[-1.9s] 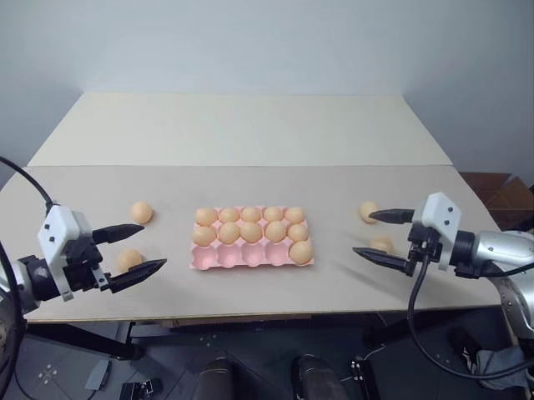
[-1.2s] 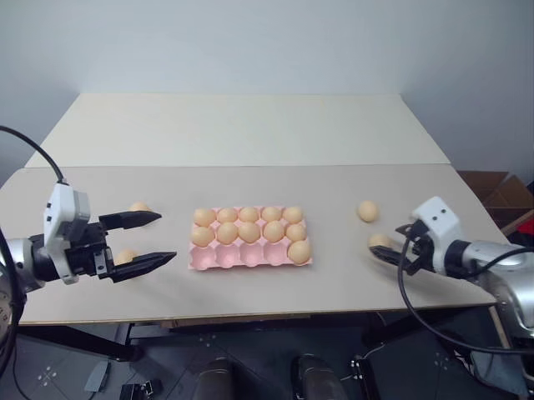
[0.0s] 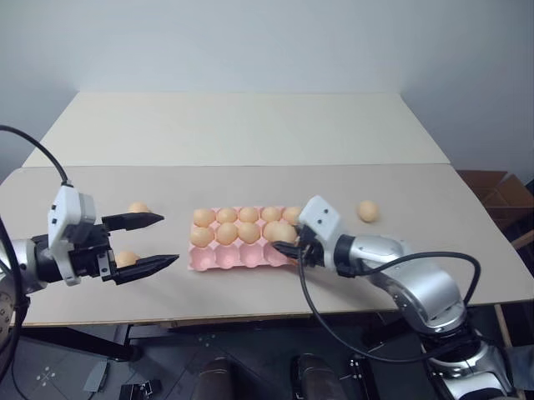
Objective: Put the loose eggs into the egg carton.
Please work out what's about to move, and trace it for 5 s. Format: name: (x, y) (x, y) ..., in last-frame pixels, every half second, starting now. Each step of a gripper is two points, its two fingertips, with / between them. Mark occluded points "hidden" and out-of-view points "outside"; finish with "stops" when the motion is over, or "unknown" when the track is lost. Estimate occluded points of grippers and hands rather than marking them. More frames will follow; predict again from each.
brown egg: (283, 236) (277, 251) stops
brown egg: (367, 212) hidden (365, 211) (365, 211) (355, 214) (310, 229) (264, 245) (247, 253) stops
left gripper: (164, 218)/(179, 257) (160, 225)/(177, 262) (129, 229)/(149, 261) (126, 231)/(147, 263) (132, 229)/(153, 262) (135, 229)/(156, 262) (138, 229)/(158, 263) (129, 235)/(153, 264) (104, 250)/(136, 266) (79, 264)/(118, 267) (107, 263)/(139, 262)
right gripper: (292, 227)/(271, 244) (309, 211)/(289, 237) (393, 215)/(368, 238) (397, 212)/(372, 231) (361, 206)/(341, 218) (316, 221)/(296, 235) (271, 237)/(250, 251) (269, 233)/(250, 253) (308, 225)/(294, 253) (347, 217)/(338, 252) (349, 217)/(338, 252)

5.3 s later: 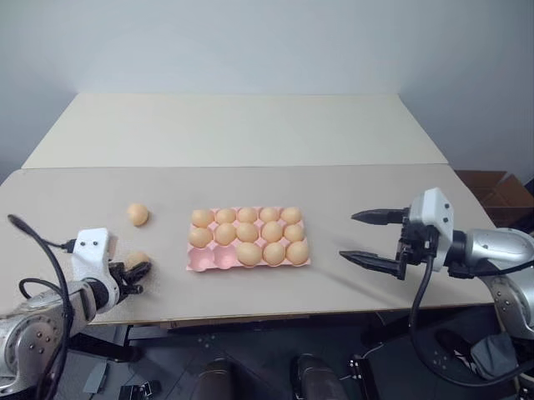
brown egg: (137, 263) (183, 253) (225, 254) (225, 254) (225, 254) (225, 254) (225, 254) (225, 254) (225, 254) (226, 252) (227, 250)
brown egg: (139, 214) (139, 214) (139, 214) hidden hidden (142, 212) (147, 212) (169, 227) (199, 251) (201, 249) (202, 247)
left gripper: (124, 264)/(150, 263) (168, 244)/(192, 259) (208, 235)/(227, 263) (168, 219)/(194, 238) (143, 209)/(174, 218) (127, 198)/(161, 198) (135, 204)/(161, 205) (162, 218)/(182, 226) (197, 237)/(212, 255) (157, 242)/(175, 264) (116, 247)/(138, 274)
right gripper: (351, 217)/(339, 252) (352, 216)/(337, 250) (352, 215)/(335, 248) (350, 211)/(334, 244) (348, 208)/(332, 241) (345, 205)/(331, 239) (346, 206)/(330, 240) (346, 208)/(329, 243) (346, 212)/(328, 246) (350, 216)/(335, 251) (353, 220)/(342, 256)

